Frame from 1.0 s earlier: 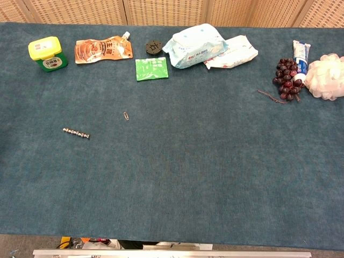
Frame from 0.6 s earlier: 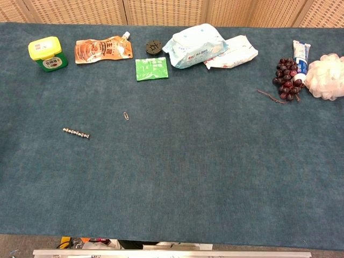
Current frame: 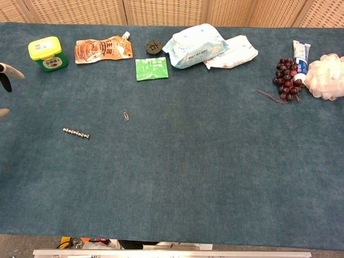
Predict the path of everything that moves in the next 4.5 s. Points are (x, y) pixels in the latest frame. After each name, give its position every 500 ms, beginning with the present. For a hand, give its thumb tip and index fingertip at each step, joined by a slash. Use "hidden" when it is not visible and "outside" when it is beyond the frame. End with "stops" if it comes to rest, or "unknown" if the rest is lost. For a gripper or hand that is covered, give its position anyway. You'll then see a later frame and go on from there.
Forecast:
silver magnetic bead rod: (76, 133) (76, 133) (76, 133) (76, 133) (76, 133) (76, 133) (76, 133) (80, 131) (82, 116) (104, 109)
five-fingered robot hand: (8, 111)/(23, 77) (47, 120)/(53, 108) (58, 132)/(64, 121) (64, 136)/(68, 126) (67, 137)/(71, 127) (69, 134)/(71, 128) (70, 135)/(71, 129) (73, 133)/(73, 127) (75, 118)/(76, 112) (97, 110)/(98, 104)

